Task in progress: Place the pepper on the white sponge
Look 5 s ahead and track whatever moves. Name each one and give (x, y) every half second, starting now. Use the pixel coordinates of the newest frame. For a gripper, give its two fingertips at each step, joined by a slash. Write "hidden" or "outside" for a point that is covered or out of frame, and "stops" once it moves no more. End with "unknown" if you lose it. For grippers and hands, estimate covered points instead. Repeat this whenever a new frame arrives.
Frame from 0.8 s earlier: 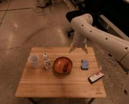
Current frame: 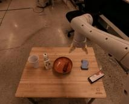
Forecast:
robot's right gripper: (84, 54)/(69, 53) (84, 54)/(69, 53) (84, 54)/(69, 53) (84, 54)/(69, 54) (77, 58)/(62, 57) (74, 60)/(61, 60) (71, 63)/(58, 63) (69, 64)/(56, 65) (68, 65)/(56, 66) (70, 67)/(58, 67) (67, 68)/(62, 68)

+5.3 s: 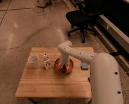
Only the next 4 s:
dark red pepper: (64, 68) (63, 66) (66, 60) (76, 56) (83, 58) (85, 60) (85, 61) (84, 62) (83, 63)
robot's right gripper: (64, 67)/(62, 67) (62, 65)/(61, 65) (64, 60)/(63, 60) (74, 54)/(73, 54) (82, 57)/(82, 57) (83, 61)/(82, 61) (85, 62)/(80, 61) (89, 63)/(77, 60) (89, 63)/(77, 60)

